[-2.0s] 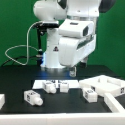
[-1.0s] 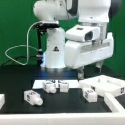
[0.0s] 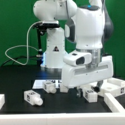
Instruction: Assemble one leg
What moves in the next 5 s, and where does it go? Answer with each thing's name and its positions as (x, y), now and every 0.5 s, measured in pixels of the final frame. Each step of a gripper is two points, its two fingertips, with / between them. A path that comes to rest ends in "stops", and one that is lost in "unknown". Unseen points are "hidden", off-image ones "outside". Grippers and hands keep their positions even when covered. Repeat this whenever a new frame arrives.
white table leg with tags: (90, 95) (88, 95) (80, 83) (70, 73) (51, 75) (35, 81) (28, 85) (22, 87) (19, 87) stops
gripper: (81, 97)/(96, 93) (85, 98)/(94, 95) (80, 79)/(86, 78) (72, 74)/(79, 73) (55, 71)/(61, 70) (26, 87)/(33, 86) (25, 87)/(32, 85) (16, 88)/(23, 86) (19, 79)/(35, 76) (47, 75)/(62, 72) (54, 76)/(69, 73)

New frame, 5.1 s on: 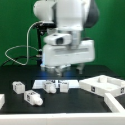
white square tabletop: (105, 86) (105, 86) (105, 86) (105, 86) (105, 86) (104, 85) (98, 67) (95, 70) (86, 75) (85, 78) (83, 86)
gripper: (63, 77)/(78, 74) (81, 81)/(96, 79) (91, 86)/(103, 83) (91, 88)/(102, 85) (93, 89)/(100, 87) (95, 84)/(96, 84) (82, 65)/(83, 65) (80, 67)/(81, 67) (59, 73)/(60, 73) (61, 74)/(63, 74) (54, 81)/(56, 80)

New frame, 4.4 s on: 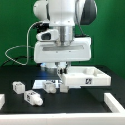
white square tabletop: (85, 76) (83, 84) (81, 92) (85, 98) (87, 102) (88, 105) stops
gripper: (62, 74)/(63, 74) (54, 80)/(55, 80) (54, 85)/(55, 85) (57, 95)/(59, 95) (60, 102)/(62, 102) (60, 105)/(61, 105) (53, 85)/(69, 85) (53, 84)/(73, 84) (54, 74)/(72, 74) (59, 73)/(75, 75) (59, 77)/(75, 78)

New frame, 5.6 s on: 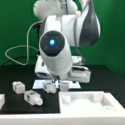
white table leg with tags: (64, 87) (64, 87) (64, 86) (68, 86) (89, 85) (105, 91) stops
gripper: (57, 80)/(72, 82) (57, 81)/(72, 83) (59, 82)/(70, 83) (62, 82)/(68, 83) (73, 71)/(74, 71) (74, 72)/(74, 72) (82, 71)/(82, 71) (66, 68)/(66, 68) (57, 68)/(57, 68) stops

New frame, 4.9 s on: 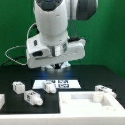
gripper: (57, 68)/(57, 68) (41, 68)/(41, 68) (41, 68)/(41, 68) (41, 68)/(41, 68) (41, 68)/(41, 68) (34, 66)/(34, 66) (34, 67)/(35, 67) (34, 68)/(34, 68) (28, 72)/(28, 72) (23, 81)/(23, 81) (22, 85)/(22, 85)

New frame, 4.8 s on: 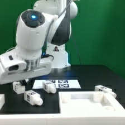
white table leg with tags: (19, 87) (19, 87) (19, 87) (19, 87) (19, 87) (19, 87) (19, 87) (19, 87) (19, 87) (19, 87) (24, 76)
gripper: (23, 84)/(23, 84) (24, 85)/(24, 85) (27, 78)/(27, 78) (24, 78)/(27, 77) (11, 86)/(25, 82) (10, 85)/(26, 82) (11, 85)/(27, 82) (8, 84)/(25, 84) (9, 84)/(25, 84) (12, 85)/(24, 86) (20, 77)/(27, 77)

